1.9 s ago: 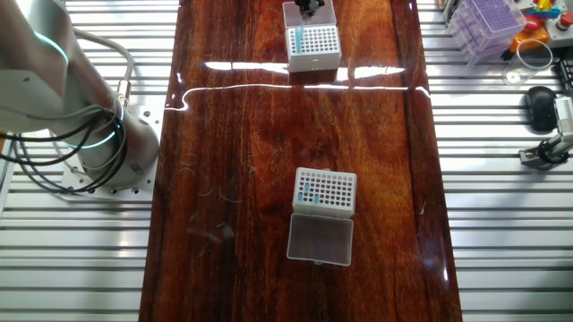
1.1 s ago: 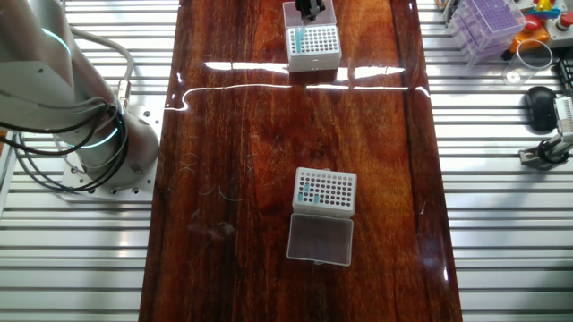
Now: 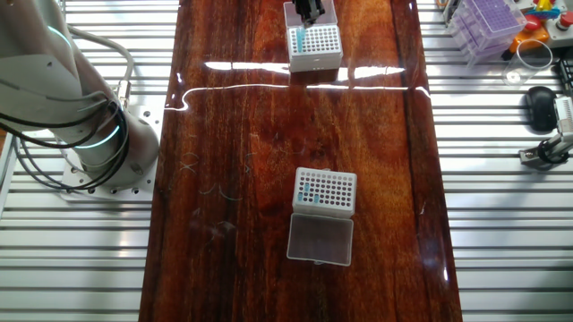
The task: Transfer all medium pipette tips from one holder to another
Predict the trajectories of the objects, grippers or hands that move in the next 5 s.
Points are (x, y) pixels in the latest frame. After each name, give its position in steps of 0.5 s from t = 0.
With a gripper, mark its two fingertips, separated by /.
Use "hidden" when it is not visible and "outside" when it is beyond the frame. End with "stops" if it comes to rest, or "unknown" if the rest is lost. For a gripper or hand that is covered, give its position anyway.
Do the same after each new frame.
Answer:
gripper: (306, 25)/(307, 27) (306, 24)/(307, 27) (305, 26)/(311, 39) (303, 64)/(309, 72) (298, 78)/(302, 83) (301, 81)/(301, 81) (302, 81)/(302, 81) (302, 83)/(302, 83) (303, 125)/(303, 125) (311, 167)/(311, 167) (314, 176)/(314, 176)

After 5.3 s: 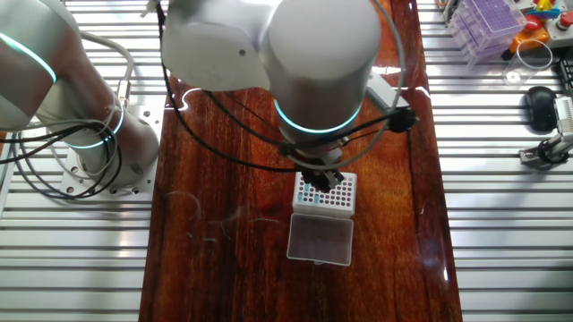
blue pipette tip: (306, 188) (306, 188) (306, 188) (306, 188) hidden hidden hidden (315, 179) (314, 161) (311, 130) (309, 99)
gripper: (311, 177)/(314, 180) (303, 176)/(309, 183) (301, 175)/(308, 184) (299, 175)/(310, 189) (302, 183)/(308, 191) (302, 183)/(308, 191) (306, 186)/(308, 188) (307, 176)/(309, 178) (313, 146)/(315, 149) (311, 101)/(312, 104) (309, 91)/(310, 94)

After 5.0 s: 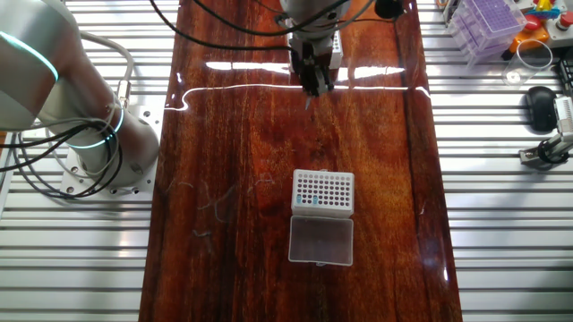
blue pipette tip: (309, 99) (309, 98) (309, 69) (306, 40) (304, 30) (305, 32) (306, 33) stops
gripper: (309, 91)/(310, 94) (308, 91)/(310, 93) (309, 55)/(311, 57) (306, 22)/(307, 24) (304, 17)/(305, 19) (306, 21)/(307, 24) (308, 23)/(309, 25) stops

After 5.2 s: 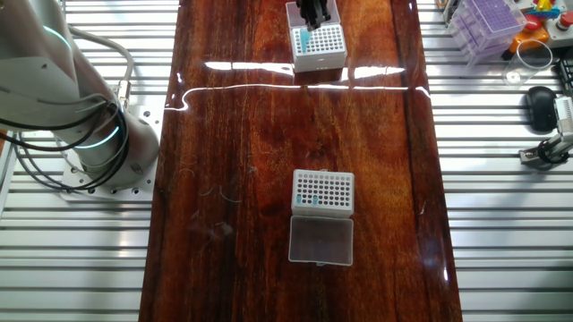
gripper: (310, 27)/(311, 29) (310, 31)/(311, 34) (310, 35)/(311, 37) (309, 34)/(316, 48) (307, 72)/(312, 79) (296, 102)/(302, 109) (298, 104)/(303, 111) (298, 116)/(302, 124) (302, 165)/(306, 174) (304, 198)/(310, 207) (297, 204)/(304, 212)

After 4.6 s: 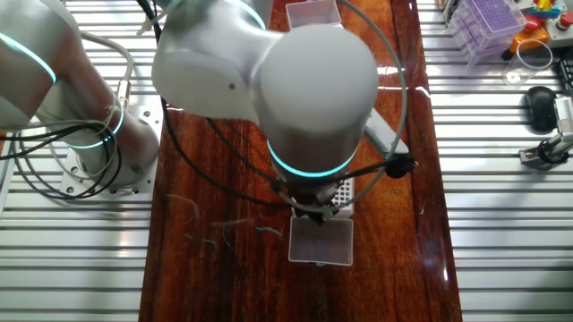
blue pipette tip: hidden hidden hidden hidden hidden hidden hidden (315, 160) (312, 115) (310, 103) (309, 83)
gripper: (303, 201)/(309, 209) (296, 202)/(303, 210) (294, 197)/(300, 205) (295, 196)/(301, 204) (296, 195)/(302, 203) (299, 197)/(301, 199) (304, 186)/(306, 188) (314, 151)/(316, 154) (314, 105)/(315, 108) (312, 93)/(313, 95) (311, 77)/(312, 79)

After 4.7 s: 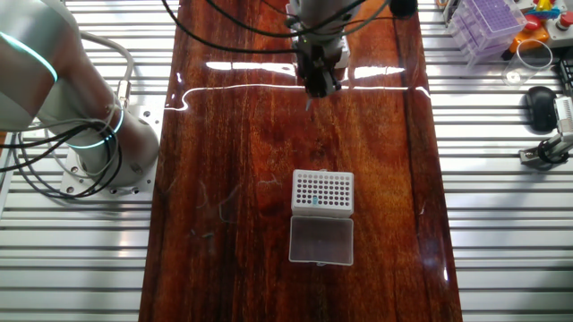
blue pipette tip: (310, 102) (308, 71) (307, 39) (306, 33) (310, 36) (311, 37) (312, 38) (312, 39) (310, 42) stops
gripper: (311, 93)/(312, 95) (309, 60)/(311, 62) (305, 25)/(306, 27) (306, 22)/(307, 24) (311, 27)/(312, 29) (316, 28)/(317, 30) (315, 29)/(316, 31) (314, 31)/(315, 33) (312, 35)/(313, 37) (312, 37)/(313, 39) (311, 38)/(316, 50)

